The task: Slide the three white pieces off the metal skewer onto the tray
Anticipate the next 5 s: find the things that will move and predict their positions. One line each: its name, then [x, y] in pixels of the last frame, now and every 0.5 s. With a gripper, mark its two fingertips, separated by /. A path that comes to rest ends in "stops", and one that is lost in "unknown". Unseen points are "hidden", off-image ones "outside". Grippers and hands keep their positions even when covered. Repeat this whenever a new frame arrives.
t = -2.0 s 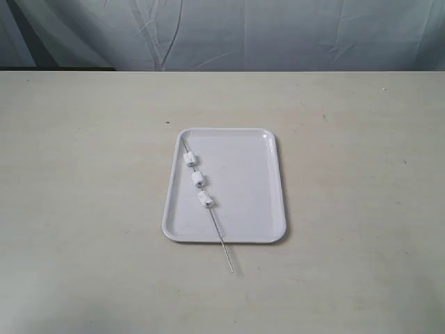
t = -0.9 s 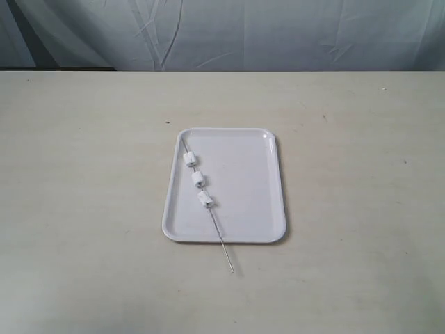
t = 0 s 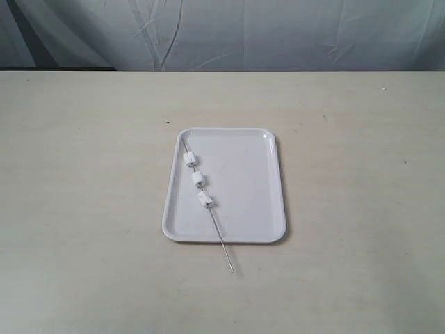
robot's left gripper: outside outside outside [68, 34]/[68, 34] [96, 73]/[96, 73] [123, 84]/[123, 84] stops
robot's right gripper: outside outside outside [289, 34]/[289, 34] [225, 116]/[225, 116] [214, 107]/[214, 107] [197, 40]/[197, 40] [204, 71]/[204, 71] [325, 46]/[325, 46] [370, 55]/[371, 55] [338, 177]/[338, 177]

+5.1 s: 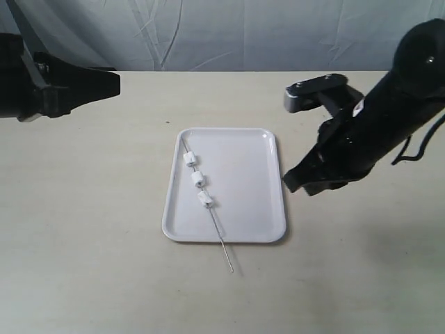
metal skewer: [207, 205] [207, 205] [205, 196] [206, 199] [206, 202] [207, 205] [207, 205] [205, 205] [203, 193] [228, 193] [268, 211]
white marshmallow piece: [190, 159] hidden [186, 145] [184, 150] [183, 154] [182, 159] [182, 159] [179, 161] [172, 149] [193, 137] [231, 141]
white marshmallow piece: [198, 180] [198, 180] hidden hidden hidden [194, 181] hidden hidden [185, 169] [208, 162] [248, 173]
white marshmallow piece: [206, 199] [206, 199] [207, 193] [206, 196] [205, 198] [204, 200] [204, 200] [202, 201] [200, 190] [225, 190] [266, 207]
robot's left gripper: [124, 84]/[124, 84] [108, 132]/[108, 132] [117, 142]/[117, 142] [118, 142]/[118, 142] [120, 142]/[120, 142] [120, 142]/[120, 142] [120, 142]/[120, 142] [120, 142]/[120, 142] [117, 142]/[118, 142] [129, 142]/[146, 131] [207, 149]/[219, 132]
robot's right gripper: [308, 190]/[308, 190] [217, 260]/[237, 248] [207, 275]/[228, 265] [223, 256]/[243, 245] [221, 256]/[242, 245] [222, 264]/[243, 253] [225, 267]/[244, 258] [233, 264]/[237, 262] [232, 252]/[233, 251] [274, 262]/[275, 262] [311, 308]/[313, 307]

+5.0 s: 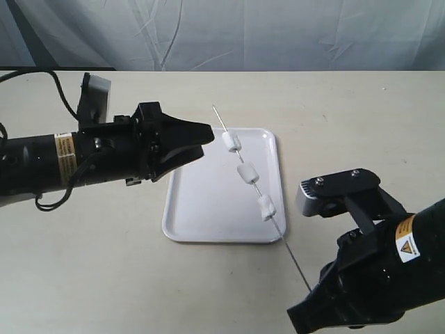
metal skewer: [268, 211] [252, 207] [237, 209] [239, 205] [255, 235] [265, 228] [269, 214] [272, 200] [275, 180] [266, 184] [255, 185]
white marshmallow piece: [231, 141] [220, 136] [204, 137] hidden hidden hidden hidden [211, 212] [216, 219] stops
white marshmallow piece: [248, 173] [234, 168] [217, 169] [220, 166] [234, 197] [252, 201] [260, 193] [265, 180] [272, 162] [263, 163] [252, 164]
white marshmallow piece: [266, 207] [250, 203] [235, 206] [240, 205] [256, 235] [265, 228] [269, 214] [272, 201] [275, 182] [266, 183] [255, 185]
robot's left gripper: [207, 149]/[219, 132] [220, 143]/[231, 122] [223, 138]/[231, 120] [229, 130]/[231, 123] [217, 117]/[220, 110] [185, 121]/[189, 115] [197, 171]/[203, 170] [203, 180]/[222, 174] [236, 161]/[247, 151] [257, 166]/[269, 156] [258, 166]/[269, 155]
robot's right gripper: [311, 308]/[313, 307] [292, 309]/[293, 308] [276, 315]/[277, 315] [282, 317]/[283, 316] outside outside [301, 328]/[302, 328] [300, 303]/[301, 303] [288, 280]/[289, 280] [272, 284]/[274, 284] [266, 288]/[267, 288]

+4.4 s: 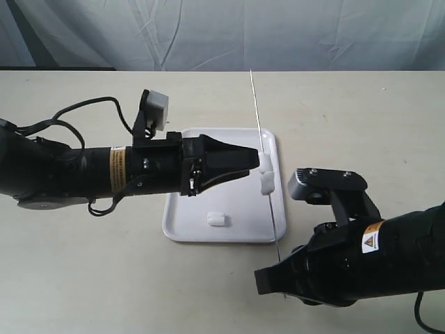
metal skewer: [268, 184] [257, 185] [247, 186] [237, 230] [237, 234] [244, 211] [249, 192] [254, 178] [256, 173] [251, 174] [248, 173]
white marshmallow piece: [265, 163] [254, 164] [243, 165] [194, 130] [184, 138] [200, 175] [210, 196] stops
white marshmallow piece: [268, 183] [257, 185] [247, 186] [236, 227] [236, 230] [242, 207] [248, 189] [253, 176] [255, 172] [250, 174] [247, 173]
robot's left gripper: [253, 168]/[265, 158] [258, 166]/[269, 155] [260, 163]/[266, 158] [207, 123]/[211, 117] [185, 141]/[190, 137] [203, 188]/[218, 186] [218, 177]/[235, 174] [245, 178]/[259, 172] [244, 174]/[259, 168] [252, 177]/[268, 171] [253, 176]/[267, 171]
robot's right gripper: [276, 283]/[278, 283] [267, 287]/[268, 286] [258, 292]/[259, 291] [263, 331]/[264, 331] outside [261, 317]/[263, 317] [259, 273]/[260, 273] [258, 268]/[259, 268] [257, 271]/[259, 271] [257, 274]/[258, 274] [251, 273]/[252, 273]

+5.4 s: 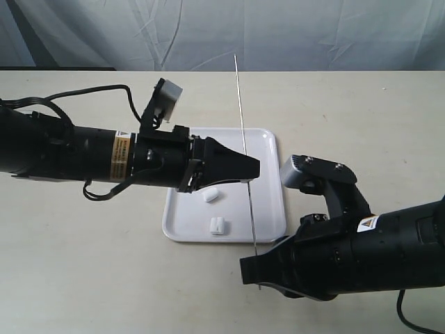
metal skewer: [248, 173] [248, 170] [243, 189] [232, 225] [234, 219] [238, 187] [240, 175] [240, 193] [241, 200] stops
white marshmallow piece: [247, 173] [247, 171] [237, 152] [191, 121] [174, 134] [204, 183] [223, 213] stops
robot's left gripper: [256, 176]/[266, 172] [257, 175]/[264, 173] [246, 154]/[252, 151] [188, 110]/[192, 104] [177, 132]/[183, 129] [197, 181]/[210, 181] [177, 151]/[195, 151] [127, 110]/[151, 112] [70, 84]/[101, 89] outside/[11, 140] outside
robot's right gripper: [250, 273]/[252, 273] [250, 273]/[252, 273] [250, 293]/[251, 293] outside [257, 330]/[258, 329] [239, 257]/[240, 257] [266, 249]/[267, 249] [250, 249]/[271, 245] [262, 213]/[285, 205] [279, 261]/[299, 241] [299, 286]/[316, 260]

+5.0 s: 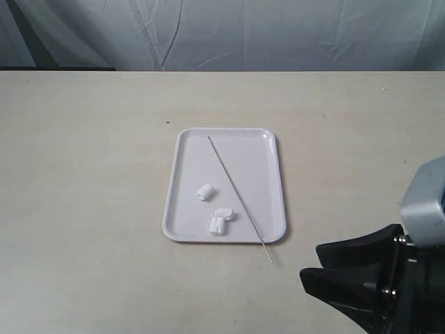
robot's left gripper: outside outside [41, 214]/[70, 267] outside outside outside outside stops
robot's right gripper: [299, 286]/[316, 260] [340, 207]/[360, 184] outside outside outside outside outside outside stops

